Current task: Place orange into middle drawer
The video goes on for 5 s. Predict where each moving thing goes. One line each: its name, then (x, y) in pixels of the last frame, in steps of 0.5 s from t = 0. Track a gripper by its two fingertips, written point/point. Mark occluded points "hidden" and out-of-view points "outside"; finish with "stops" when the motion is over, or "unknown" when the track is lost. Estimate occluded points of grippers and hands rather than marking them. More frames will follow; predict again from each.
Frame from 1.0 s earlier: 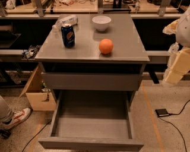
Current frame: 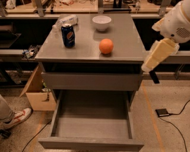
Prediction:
orange: (106, 46) (106, 46) (106, 46) (106, 46) (106, 46) (106, 46) (106, 46) (103, 49) (103, 50) (102, 54) (103, 65)
robot gripper with yellow fingers: (145, 69)/(145, 62) (125, 56)/(126, 51) (108, 51)/(112, 45) (98, 50)/(105, 43) (95, 51)/(106, 44) (92, 52)/(106, 45) (92, 53)/(108, 46) (96, 53)/(105, 48) (97, 56)/(104, 50) (95, 60)/(102, 54) (96, 71)/(103, 64)

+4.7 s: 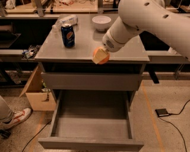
orange: (101, 56) (104, 69) (106, 84) (108, 100) (106, 108) (104, 113) (101, 117) (96, 118) (92, 120) (91, 121) (91, 121)
robot gripper with yellow fingers: (94, 61)/(102, 55) (97, 75)/(104, 69) (99, 90)/(106, 84) (100, 104)/(108, 99) (99, 112)/(106, 107) (97, 116)/(103, 112) (95, 121)/(100, 116) (90, 122)/(96, 117) (87, 123)/(93, 119) (86, 125)/(91, 120) (85, 125)/(92, 120)

